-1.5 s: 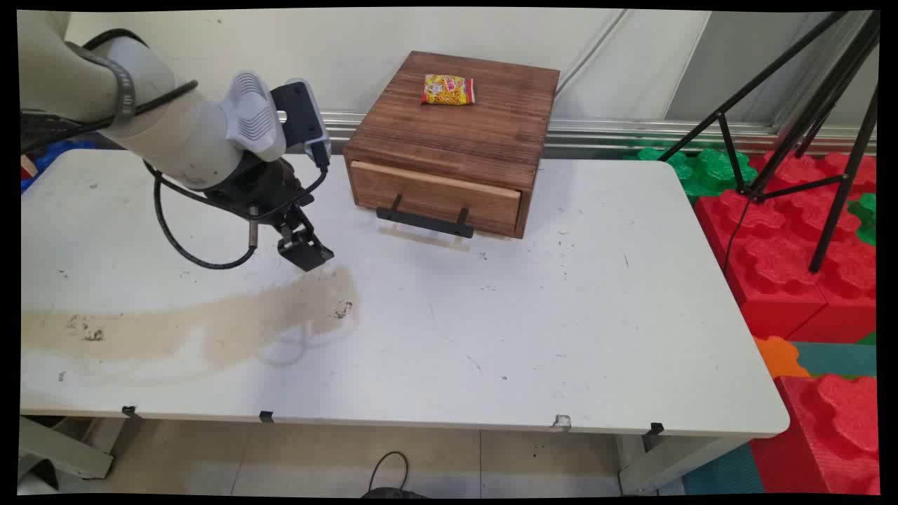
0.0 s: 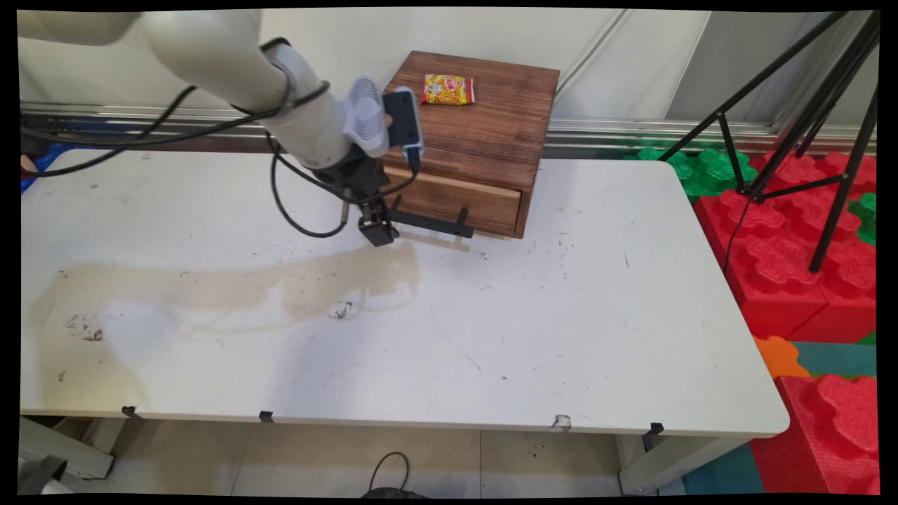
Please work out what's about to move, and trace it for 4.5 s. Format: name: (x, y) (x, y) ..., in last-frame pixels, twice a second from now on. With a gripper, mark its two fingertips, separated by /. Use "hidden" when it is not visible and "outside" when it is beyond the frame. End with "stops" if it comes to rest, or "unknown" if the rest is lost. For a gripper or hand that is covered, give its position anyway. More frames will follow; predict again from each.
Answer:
wooden drawer with black handle: (452, 151) (452, 151) (452, 151) (451, 153) (448, 160) (444, 173) (440, 185) (435, 198) (428, 214) (421, 232)
blue box: hidden hidden hidden hidden hidden (473, 185) (471, 190) (467, 201) (463, 214) (458, 228)
green and orange snack packet: hidden hidden hidden hidden hidden hidden hidden (422, 180) (417, 192) (412, 206)
robot gripper: (386, 243)/(390, 217) (406, 248)/(409, 220) (420, 258)/(421, 225) (424, 271)/(425, 232) (423, 284)/(425, 242) (419, 302)/(420, 257) (410, 319)/(414, 271) (398, 337)/(405, 288) (386, 361)/(394, 309) (375, 387)/(384, 332)

